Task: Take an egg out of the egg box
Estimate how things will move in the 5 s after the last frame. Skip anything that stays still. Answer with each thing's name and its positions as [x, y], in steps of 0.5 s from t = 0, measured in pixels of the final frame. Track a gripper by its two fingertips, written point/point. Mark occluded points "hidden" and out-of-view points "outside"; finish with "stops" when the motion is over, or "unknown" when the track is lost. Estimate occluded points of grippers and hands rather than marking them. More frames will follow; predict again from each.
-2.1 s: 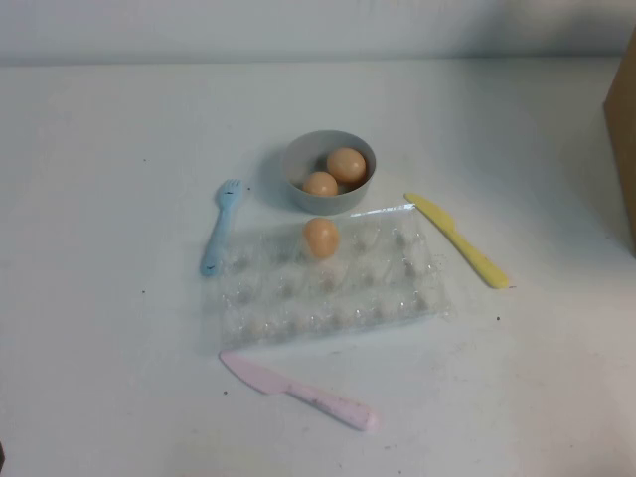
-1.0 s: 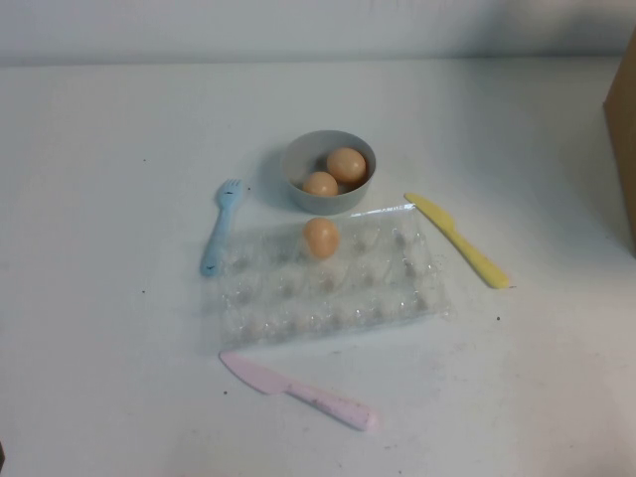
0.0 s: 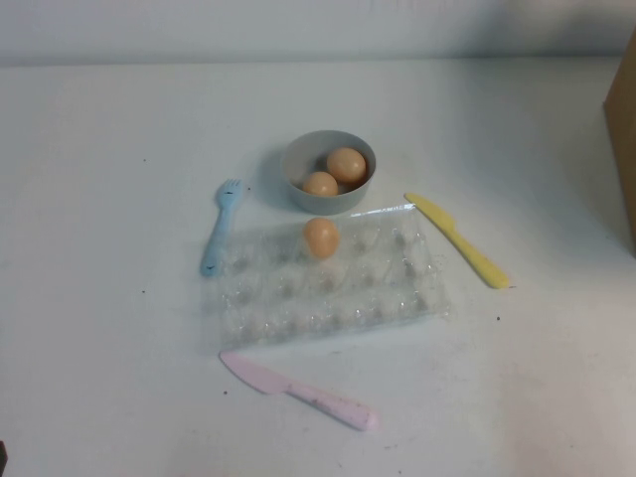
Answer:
brown egg: [321, 237] [321, 237] [321, 237] [321, 237] [321, 237] [321, 237] [321, 237] [320, 238] [316, 239] [303, 230] [287, 215]
clear plastic egg box: [326, 278] [326, 278] [326, 278] [326, 278] [326, 278] [326, 278] [326, 278] [326, 278] [322, 280] [317, 283] [312, 285]
robot's right gripper: outside outside outside [602, 256]/[602, 256] [529, 229]/[529, 229] [400, 224]/[412, 205] [321, 238]/[332, 201] [317, 238]/[326, 201] [314, 248]/[324, 212] [307, 252]/[315, 224] [291, 225]/[297, 199]

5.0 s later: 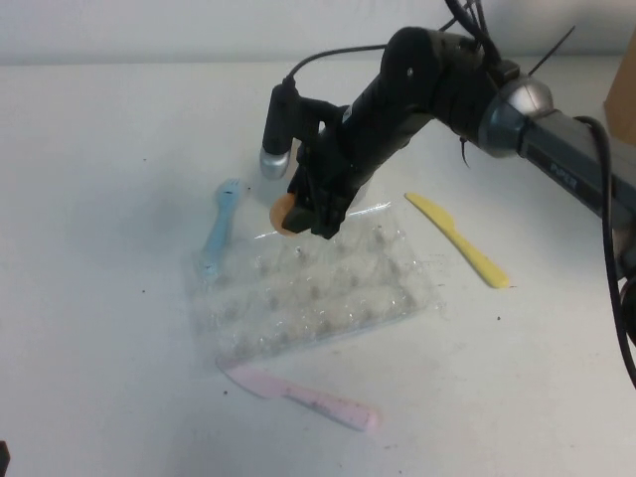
brown egg: [287, 215] [313, 122] [317, 153] [304, 167] stops
robot's right gripper: [291, 225]/[297, 199] [311, 136]/[326, 112] [310, 149]/[331, 126] [336, 135]/[348, 125] [313, 42]/[313, 42] [460, 49]/[460, 48] outside outside outside outside outside

